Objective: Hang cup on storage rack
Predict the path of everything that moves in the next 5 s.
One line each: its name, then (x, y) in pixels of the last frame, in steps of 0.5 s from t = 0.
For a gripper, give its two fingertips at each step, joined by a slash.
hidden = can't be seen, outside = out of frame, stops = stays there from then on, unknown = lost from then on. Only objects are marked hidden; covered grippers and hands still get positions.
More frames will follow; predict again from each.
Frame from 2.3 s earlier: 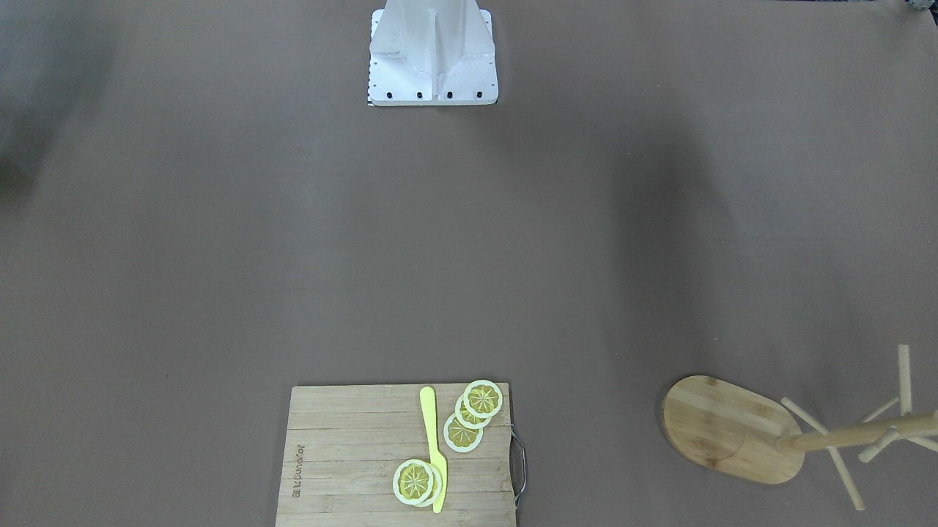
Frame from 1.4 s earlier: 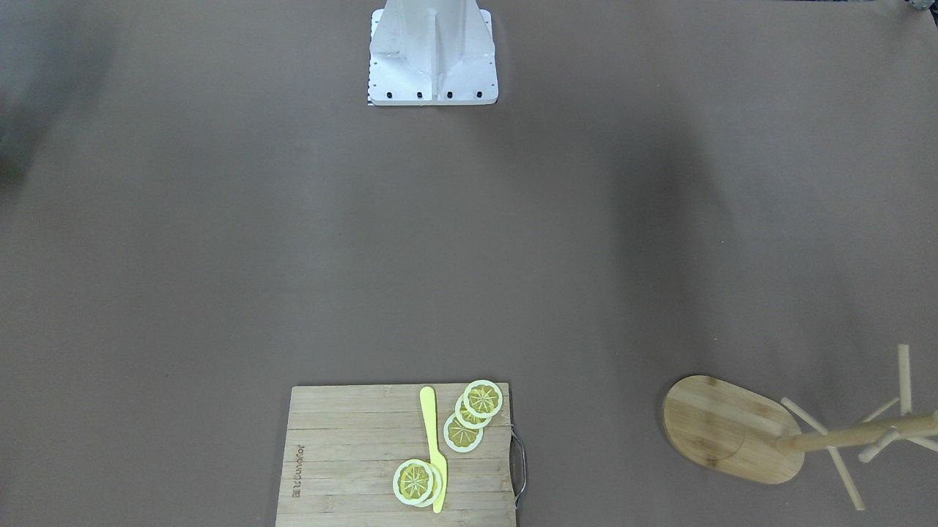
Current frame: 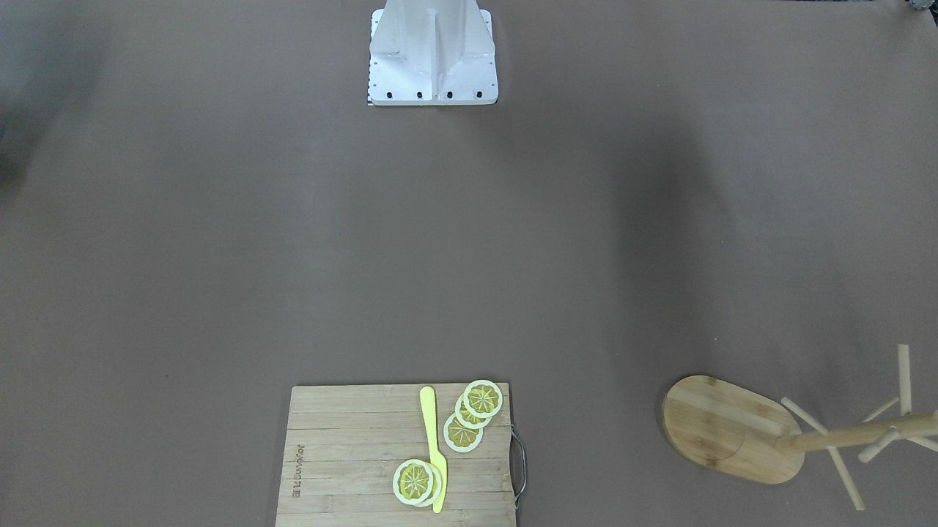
dark teal mug: hidden hidden hidden hidden hidden hidden (98, 269) (238, 260) (377, 251) (444, 245) (444, 249)
robot's right gripper: outside outside outside outside outside outside (96, 255)/(94, 255) (259, 238)/(256, 238) (363, 236)/(360, 235) (421, 229)/(419, 228) (425, 233)/(422, 232)

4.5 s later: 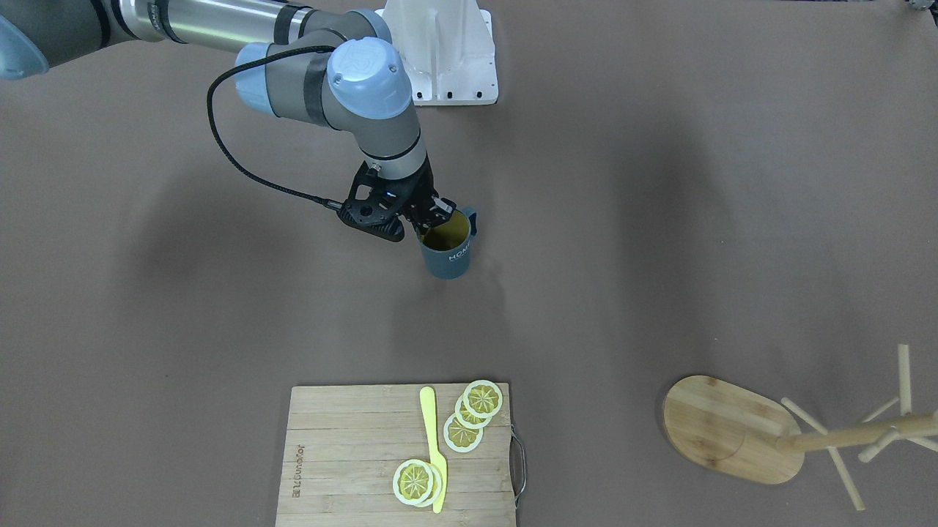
robot's left gripper: outside outside outside outside outside/(883, 198) (809, 196)/(751, 185) (693, 230)/(633, 210) (599, 248)/(549, 219) (530, 232)/(487, 198) (497, 242)/(460, 209) (484, 241)/(451, 210)
robot's right gripper: (423, 229)/(420, 229) (424, 233)/(422, 232) (420, 236)/(415, 235) (431, 246)/(393, 234) (393, 271)/(345, 254) (335, 281)/(288, 262) (282, 283)/(234, 264) (267, 285)/(219, 267) (264, 286)/(217, 267) stops

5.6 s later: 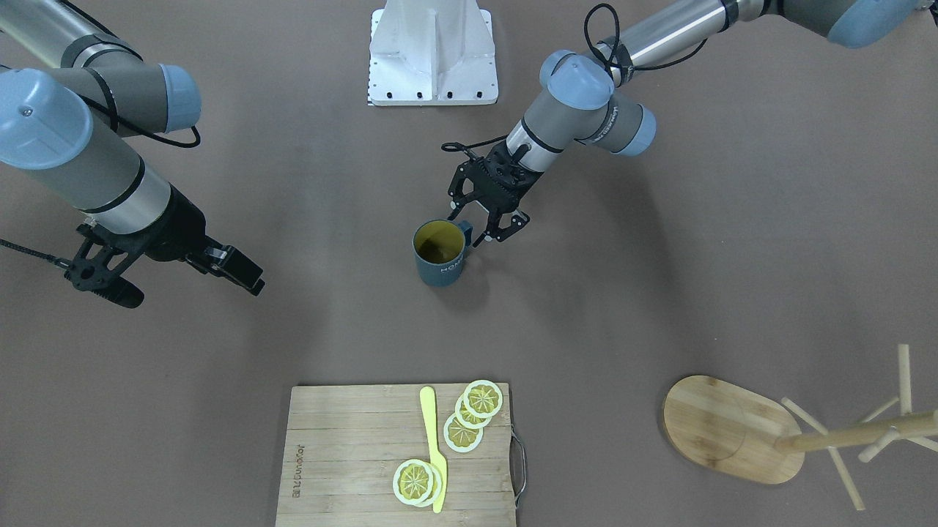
dark teal mug: (440, 253) (449, 264) (465, 275) (496, 293) (543, 325) (591, 357) (675, 405) (748, 443) (792, 460) (821, 470) (835, 473)
robot's left gripper: (474, 244)/(450, 220) (467, 243)/(458, 235) (480, 259)/(470, 251) (515, 268)/(504, 260) (553, 281)/(542, 275) (573, 306)/(566, 303) (647, 360)/(645, 359) (716, 402)/(723, 402) (761, 428)/(773, 429) (770, 429)/(785, 432) (782, 437)/(797, 441)
robot's right gripper: (259, 289)/(212, 270) (257, 289)/(210, 270) (252, 289)/(205, 270) (188, 278)/(137, 266) (59, 273)/outside outside outside stops

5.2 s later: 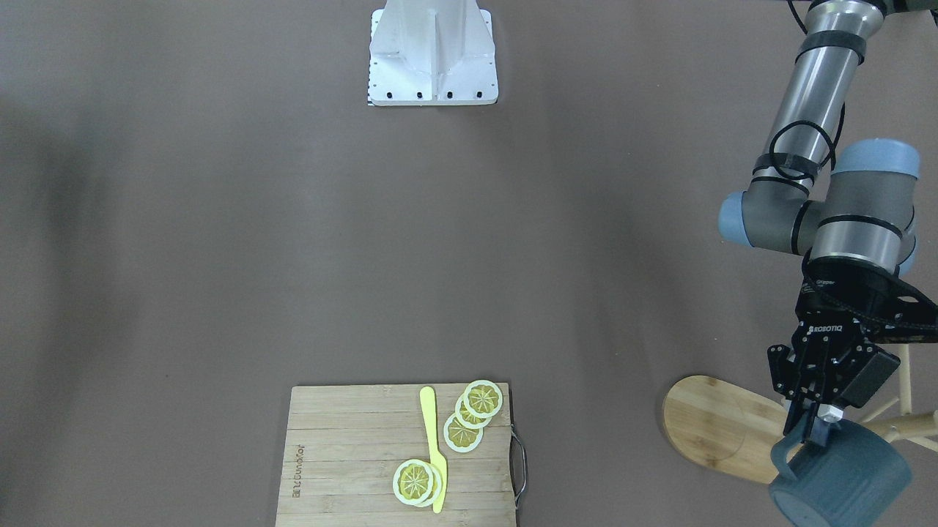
dark teal mug: (841, 474) (843, 466) (846, 458) (847, 449) (849, 438) (849, 442) (850, 446) (850, 450) (854, 455) stops
robot's left gripper: (794, 441)/(810, 444) (808, 435)/(824, 438) (813, 423)/(829, 426) (812, 410)/(829, 412) (815, 399)/(832, 402) (815, 395)/(832, 397) (814, 393)/(833, 396) (790, 376)/(857, 386) (800, 322)/(878, 326) (850, 233)/outside outside

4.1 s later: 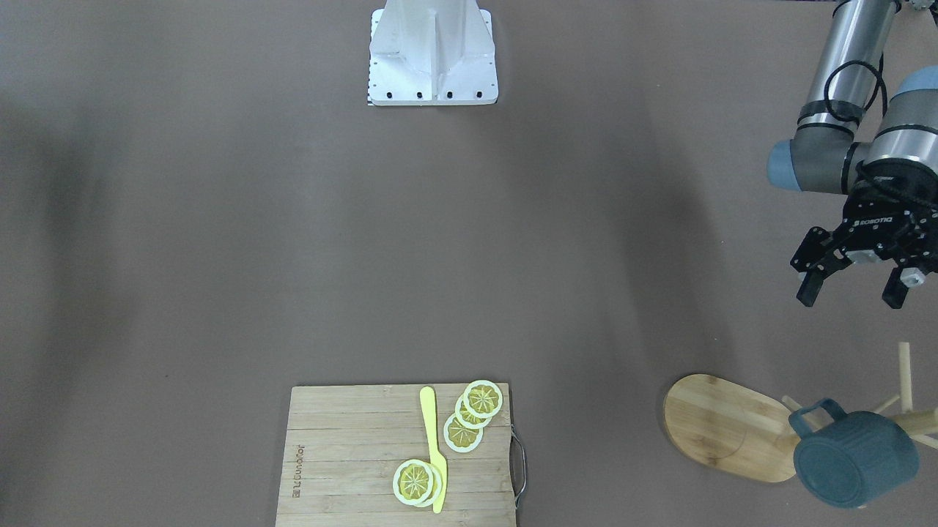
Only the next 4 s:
robot's left gripper: (806, 304)/(887, 305) (889, 212)/outside outside outside outside outside outside outside outside

